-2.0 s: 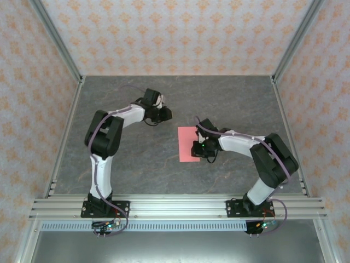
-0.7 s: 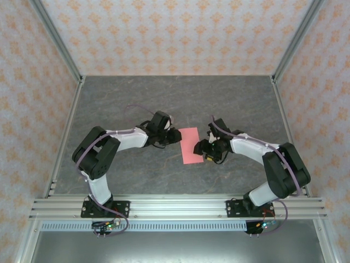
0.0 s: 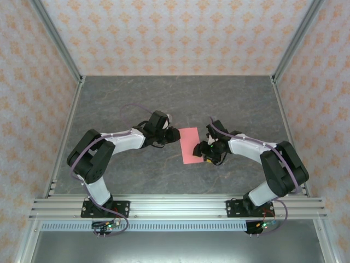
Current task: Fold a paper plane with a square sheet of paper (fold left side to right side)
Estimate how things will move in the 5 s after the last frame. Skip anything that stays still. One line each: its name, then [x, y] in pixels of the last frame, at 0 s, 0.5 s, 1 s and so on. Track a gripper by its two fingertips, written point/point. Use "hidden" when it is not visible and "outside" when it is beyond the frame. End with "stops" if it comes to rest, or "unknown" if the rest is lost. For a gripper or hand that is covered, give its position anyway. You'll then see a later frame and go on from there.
pink paper sheet: [191, 146] [191, 146] [191, 146] [191, 146] [190, 145] [191, 144] [190, 143] [189, 142] [186, 143] [183, 144] [183, 144]
robot's left gripper: [176, 137]/[180, 137] [176, 138]/[179, 137] [176, 138]/[179, 137] [176, 137]/[179, 136] [172, 133]/[176, 132] [165, 134]/[170, 133] [160, 133]/[165, 133] [156, 131]/[162, 132] [155, 131]/[161, 131] [155, 131]/[161, 132] [167, 147]/[174, 151]
robot's right gripper: [195, 156]/[205, 160] [195, 156]/[204, 160] [195, 156]/[204, 160] [191, 155]/[200, 159] [187, 151]/[196, 156] [187, 142]/[195, 146] [191, 142]/[191, 142] [186, 139]/[186, 139] [183, 139]/[183, 139] [181, 141]/[183, 143] [183, 136]/[187, 139]

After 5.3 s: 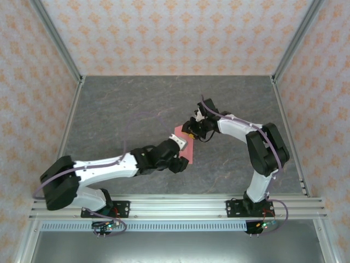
robot's left gripper: [177, 155]/[186, 161] [182, 151]/[192, 158] [186, 151]/[189, 153] [187, 153]/[188, 154] [183, 151]/[183, 151] [181, 151]/[181, 151] [177, 149]/[177, 149] stops
robot's right gripper: [183, 132]/[186, 135] [183, 133]/[187, 136] [183, 134]/[187, 136] [186, 126]/[194, 131] [200, 132]/[206, 136] [190, 161]/[190, 161] stops

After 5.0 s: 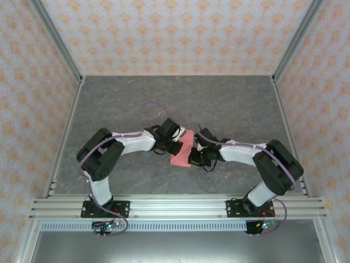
robot's left gripper: [179, 148]/[179, 148] [179, 149]/[179, 149] [179, 149]/[179, 149] [180, 150]/[180, 150] [180, 150]/[180, 150] [180, 150]/[180, 150] [180, 150]/[180, 150] [180, 150]/[180, 150] [177, 145]/[180, 147] [176, 151]/[179, 152] [179, 158]/[182, 158]
robot's right gripper: [190, 163]/[190, 163] [190, 163]/[190, 163] [190, 163]/[190, 163] [190, 163]/[190, 163] [191, 154]/[191, 154] [185, 148]/[185, 149] stops

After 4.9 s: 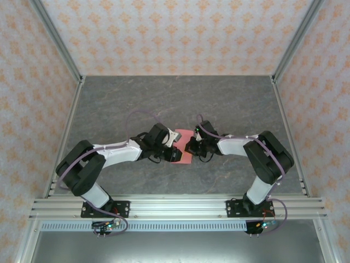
robot's left gripper: [180, 156]/[182, 157] [179, 159]/[181, 159] [176, 160]/[178, 161] [176, 161]/[177, 161] [172, 165]/[172, 165] [172, 160]/[172, 160] stops
robot's right gripper: [186, 151]/[186, 151] [186, 151]/[186, 151] [186, 151]/[186, 151] [186, 151]/[186, 151] [186, 151]/[186, 151] [186, 151]/[186, 151] [186, 151]/[186, 151] [186, 152]/[186, 152] [180, 158]/[180, 159] stops

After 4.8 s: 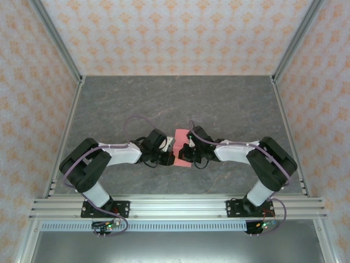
robot's right gripper: [179, 158]/[179, 158] [177, 154]/[177, 154] [178, 157]/[178, 157] [179, 156]/[179, 156] [185, 154]/[185, 154] [191, 150]/[191, 150] [200, 144]/[200, 144] [187, 152]/[187, 152] [180, 157]/[180, 157] stops

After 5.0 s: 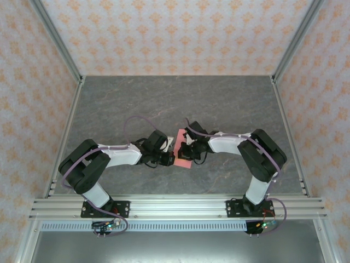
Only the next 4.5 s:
robot's left gripper: [173, 161]/[174, 161] [174, 160]/[174, 161] [174, 160]/[174, 160] [174, 160]/[174, 160] [174, 161]/[174, 161] [167, 166]/[168, 166] [165, 153]/[174, 155] [173, 146]/[181, 147] [180, 145]/[181, 145] [179, 143]/[180, 143]
robot's right gripper: [179, 158]/[180, 158] [186, 155]/[186, 155] [194, 150]/[194, 150] [201, 146]/[201, 146] [188, 153]/[189, 153] [190, 153]/[191, 153] [191, 142]/[199, 144] [193, 150]/[203, 154] [191, 148]/[201, 153] [187, 147]/[196, 152]

